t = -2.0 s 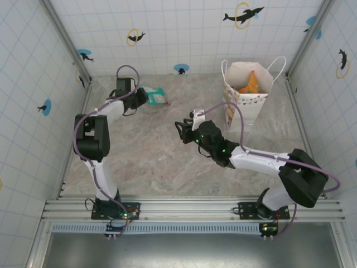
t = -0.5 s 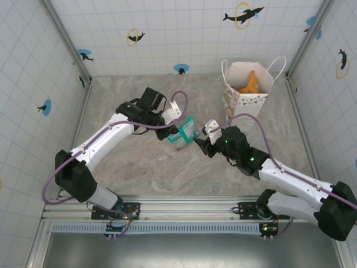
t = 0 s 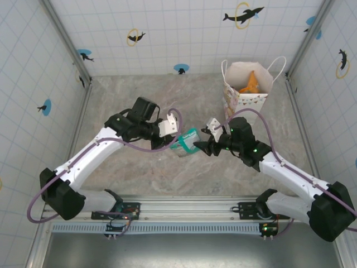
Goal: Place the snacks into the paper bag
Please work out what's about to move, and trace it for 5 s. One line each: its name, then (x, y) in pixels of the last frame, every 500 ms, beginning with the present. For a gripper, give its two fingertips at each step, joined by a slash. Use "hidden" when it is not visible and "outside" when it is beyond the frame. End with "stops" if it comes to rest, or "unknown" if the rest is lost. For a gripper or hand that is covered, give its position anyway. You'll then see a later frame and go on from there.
teal snack packet: (186, 143) (192, 145) (199, 135) (230, 90) (236, 80) (242, 71) (246, 75) (245, 89) stops
robot's left gripper: (176, 140)/(176, 140) (179, 137)/(179, 137) (175, 118)/(182, 134) (172, 112)/(185, 123) (173, 112)/(187, 122) (173, 112)/(187, 122) (173, 112)/(187, 122) (181, 106)/(193, 116) (199, 81)/(211, 87) (214, 73)/(222, 74) (222, 70)/(224, 70)
robot's right gripper: (194, 143)/(201, 131) (191, 148)/(193, 142) (200, 135)/(202, 132) (229, 94)/(233, 92) (247, 77)/(251, 76) (249, 64)/(253, 64) (244, 65)/(255, 67) (261, 63)/(272, 64) (271, 73)/(282, 76) (266, 84)/(274, 87) (268, 85)/(276, 89)

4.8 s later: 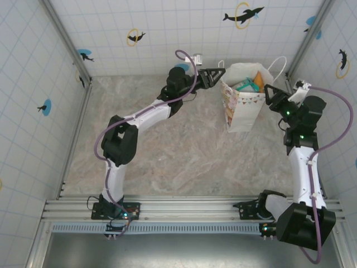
teal snack packet: (245, 89) (245, 89) (245, 89) (245, 89) (234, 94) (215, 102) (197, 111) (189, 114) stops
white patterned paper bag: (245, 97) (245, 97) (245, 97) (245, 97) (234, 101) (216, 109) (197, 116) (190, 119) stops
orange snack packet: (257, 87) (257, 87) (257, 87) (257, 87) (247, 92) (230, 101) (213, 109) (206, 113) stops
robot's left gripper: (219, 71)/(225, 71) (224, 70)/(224, 70) (223, 72)/(223, 72) (223, 72)/(223, 72) (219, 72)/(219, 72) (190, 73)/(190, 73) (169, 86)/(169, 86) (144, 100)/(159, 103) (113, 126)/(133, 122) (100, 147)/(119, 140) (99, 146)/(117, 139)
robot's right gripper: (266, 85)/(274, 89) (286, 79)/(293, 84) (289, 72)/(293, 78) (279, 61)/(282, 66) (273, 61)/(273, 61) (235, 65)/(235, 65) (211, 89)/(211, 89) (224, 95)/(235, 93) (237, 125)/(256, 126) (243, 143)/(261, 145) (248, 134)/(268, 137)

